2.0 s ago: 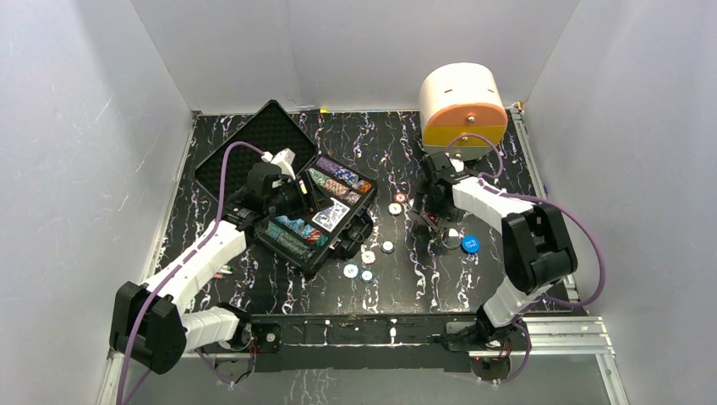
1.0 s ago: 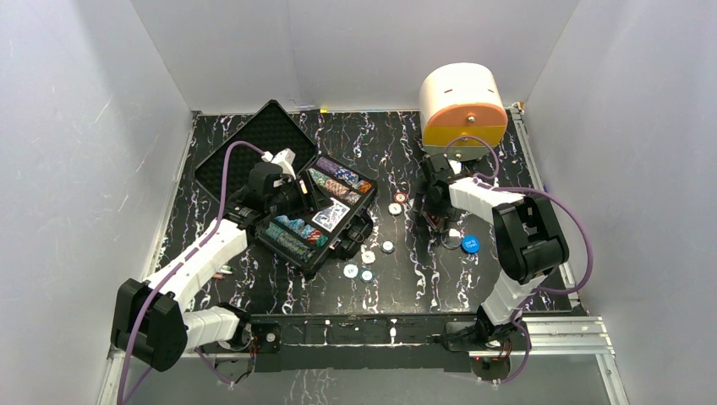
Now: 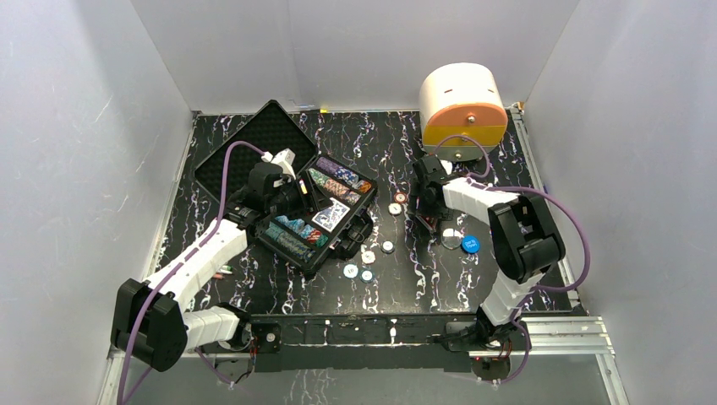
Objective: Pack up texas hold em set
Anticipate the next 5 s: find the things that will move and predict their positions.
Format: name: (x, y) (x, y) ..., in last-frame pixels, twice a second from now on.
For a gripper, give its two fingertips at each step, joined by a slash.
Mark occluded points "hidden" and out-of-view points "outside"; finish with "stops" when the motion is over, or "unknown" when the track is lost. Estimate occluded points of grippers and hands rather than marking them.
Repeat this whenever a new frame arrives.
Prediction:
red and black triangular button: (429, 222) (429, 222) (400, 229) hidden (299, 198) stops
robot's left gripper: (317, 207)/(332, 203) (317, 207)/(331, 203) (299, 189)/(315, 185) (233, 155)/(258, 148) (219, 160)/(247, 151) (220, 161)/(249, 153) (224, 163)/(253, 155) (228, 165)/(257, 157) (247, 171)/(277, 165) (260, 173)/(288, 167) (264, 175)/(291, 168)
robot's right gripper: (415, 214)/(439, 218) (416, 213)/(438, 219) (384, 224)/(407, 227) (316, 201)/(339, 198) (289, 194)/(309, 184) (284, 200)/(301, 187) (284, 200)/(305, 184) (288, 186)/(314, 171) (385, 193)/(414, 194) (429, 237)/(455, 249) (436, 239)/(460, 254)

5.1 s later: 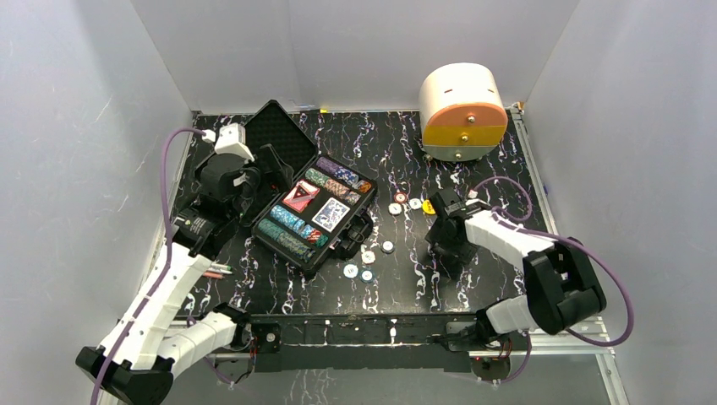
clear round dealer button: hidden (447, 236) hidden hidden hidden (329, 215) stops
robot's left gripper: (263, 175)/(291, 168) (263, 175)/(291, 168) (251, 165)/(281, 157) (231, 159)/(262, 149) (230, 160)/(262, 151) (229, 163)/(260, 153) (229, 163)/(260, 153) (233, 165)/(264, 156) (240, 167)/(271, 158) (243, 167)/(273, 158) (255, 170)/(287, 163)
robot's right gripper: (435, 244)/(459, 259) (438, 229)/(457, 238) (415, 218)/(435, 223) (332, 202)/(352, 199) (322, 212)/(341, 206) (323, 214)/(343, 208) (317, 212)/(344, 205) (401, 195)/(428, 203) (461, 234)/(485, 252) (462, 233)/(479, 248) (459, 234)/(474, 246)

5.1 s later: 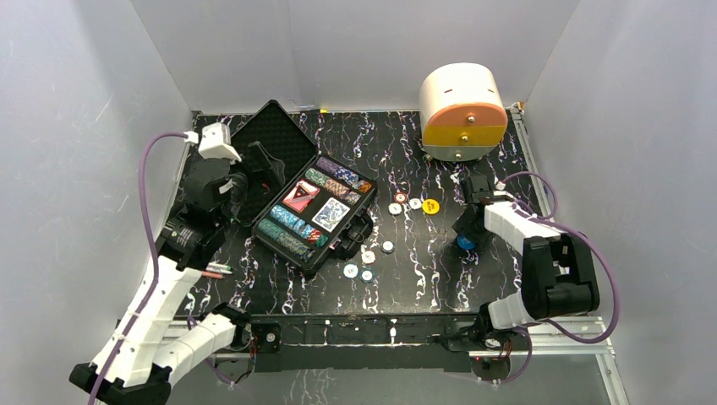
blue round blind button: (465, 242) (435, 232) (371, 219) (334, 209) stops
robot's left gripper: (251, 170)/(282, 162) (310, 201)/(333, 199) (311, 218)/(332, 213) (272, 216)/(296, 205) (264, 219)/(289, 206) (263, 219)/(289, 206) stops
robot's right gripper: (461, 234)/(475, 245) (426, 225)/(441, 236) (357, 210)/(374, 217) (328, 205)/(346, 207) (326, 208)/(345, 208) (321, 203)/(349, 204) (406, 193)/(425, 201) (421, 208)/(443, 214) (423, 205)/(444, 209) stops

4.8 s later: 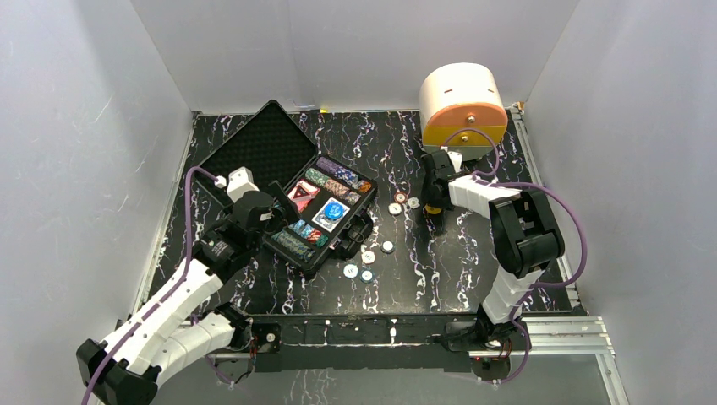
yellow round blind button: (432, 206) (403, 197) hidden hidden hidden hidden hidden (300, 191) stops
robot's left gripper: (267, 218)/(295, 205) (257, 205)/(286, 192) (217, 183)/(250, 167) (215, 185)/(249, 169) (217, 187)/(251, 172) (218, 188)/(252, 172) (220, 187)/(254, 173) (236, 187)/(271, 175) (260, 193)/(293, 184) stops
robot's right gripper: (426, 202)/(443, 206) (401, 192)/(419, 195) (315, 181)/(333, 179) (294, 189)/(311, 184) (289, 189)/(305, 183) (290, 190)/(308, 184) (285, 187)/(313, 177) (353, 203)/(382, 201) (373, 241)/(396, 240) (382, 246)/(401, 246) (380, 245)/(395, 244)

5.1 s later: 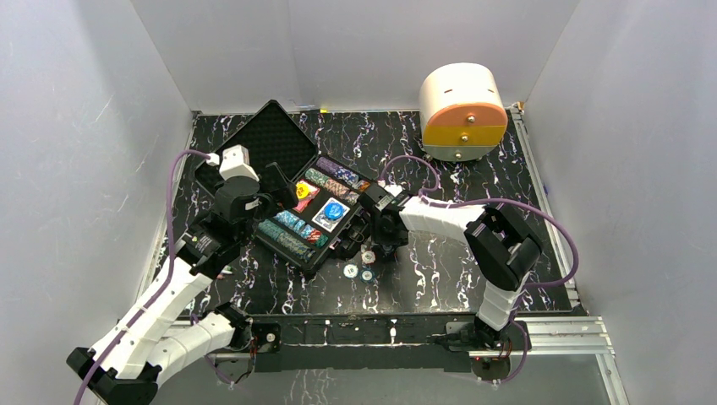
robot's left gripper: (262, 194)/(294, 185) (273, 200)/(305, 194) (319, 214)/(340, 216) (338, 214)/(349, 216) (342, 210)/(342, 210) (326, 221)/(326, 221) (314, 254)/(314, 254) (310, 251)/(310, 251) (308, 251)/(312, 253) (301, 211)/(312, 214) (266, 174)/(292, 172)
robot's right gripper: (379, 245)/(396, 245) (380, 243)/(394, 243) (356, 209)/(367, 215) (345, 205)/(353, 217) (338, 204)/(345, 217) (371, 189)/(385, 210) (382, 204)/(398, 223) (380, 206)/(397, 225) (382, 205)/(399, 224) (370, 221)/(391, 233) (354, 266)/(378, 263)

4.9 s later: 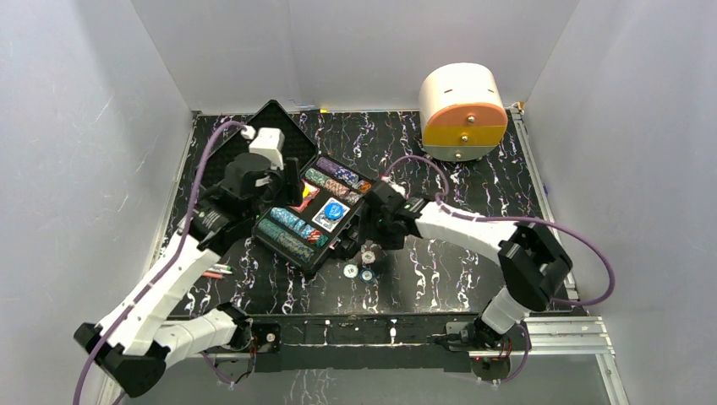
blue-edged white poker chip: (366, 275) (366, 275) (366, 275) (366, 275) (366, 275) (369, 271) (372, 239) (366, 227) (361, 227) (357, 226) hidden
robot's left gripper: (283, 182)/(303, 184) (259, 174)/(287, 171) (259, 176)/(288, 173) (260, 176)/(288, 173) (260, 176)/(289, 173) (273, 193)/(301, 192) (313, 222)/(336, 225) (341, 232)/(357, 234) (355, 226)/(362, 226) (356, 226)/(356, 226) (341, 219)/(341, 219)
robot's right gripper: (358, 243)/(382, 247) (354, 271)/(376, 266) (358, 279)/(376, 273) (360, 278)/(374, 272) (359, 275)/(373, 269) (364, 267)/(377, 263) (370, 238)/(383, 239) (370, 219)/(380, 227) (358, 220)/(367, 229) (355, 220)/(363, 230) (374, 196)/(393, 215)

